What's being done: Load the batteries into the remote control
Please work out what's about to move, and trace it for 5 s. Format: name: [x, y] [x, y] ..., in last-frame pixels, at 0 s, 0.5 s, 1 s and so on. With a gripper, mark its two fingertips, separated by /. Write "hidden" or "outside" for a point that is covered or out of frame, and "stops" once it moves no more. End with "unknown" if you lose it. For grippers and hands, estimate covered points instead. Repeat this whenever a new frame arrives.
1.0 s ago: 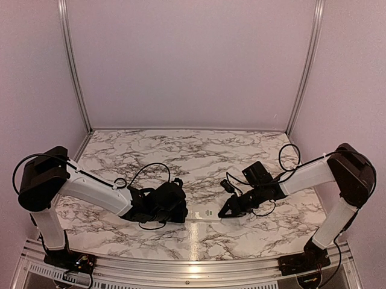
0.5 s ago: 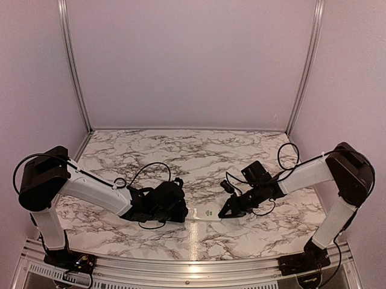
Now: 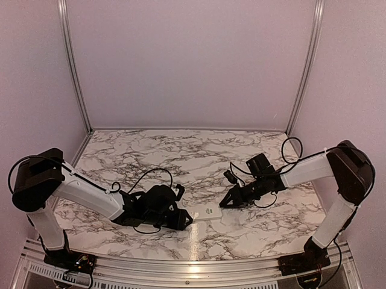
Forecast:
white remote control: [202, 214] [202, 214] [202, 214] [202, 214] [203, 214] [205, 199] [207, 174] [207, 158] [206, 152] stops
robot's left gripper: [182, 219]/[192, 221] [174, 199]/[192, 210] [186, 196]/[195, 217] [191, 206]/[196, 225] [198, 209]/[201, 220] [200, 199]/[202, 211] [206, 162]/[206, 177] [205, 155]/[203, 169] [205, 150]/[203, 164] [204, 149]/[203, 163] [201, 146]/[203, 166]
robot's right gripper: [220, 206]/[223, 206] [223, 183]/[229, 184] [239, 151]/[250, 147] [247, 155]/[262, 151] [245, 162]/[257, 156] [244, 163]/[252, 154] [244, 160]/[243, 142] [224, 161]/[219, 139] [212, 160]/[207, 139] [209, 152]/[206, 137] [206, 148]/[205, 137]

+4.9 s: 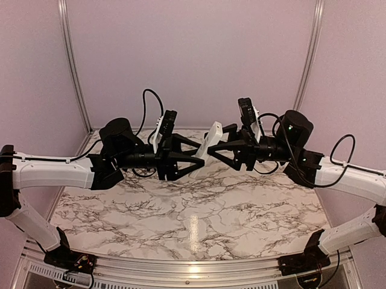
white remote control: [206, 150] [203, 151] [204, 168] [203, 181] [201, 187] [200, 189] [200, 190] [200, 190] [193, 194] [189, 194] [189, 194]
robot's left gripper: [203, 148]/[203, 162] [173, 131]/[186, 146] [147, 140]/[166, 145] [140, 152]/[159, 155] [136, 156]/[155, 158] [138, 157]/[155, 160] [138, 157]/[154, 160] [136, 155]/[152, 158] [137, 154]/[152, 156] [141, 151]/[158, 152] [144, 134]/[165, 133]
robot's right gripper: [208, 150]/[205, 138] [200, 148]/[204, 140] [197, 165]/[207, 161] [197, 185]/[206, 181] [192, 184]/[202, 180] [189, 188]/[201, 183] [188, 184]/[203, 180] [202, 195]/[217, 191] [192, 204]/[206, 199] [185, 208]/[198, 204] [203, 159]/[215, 156]

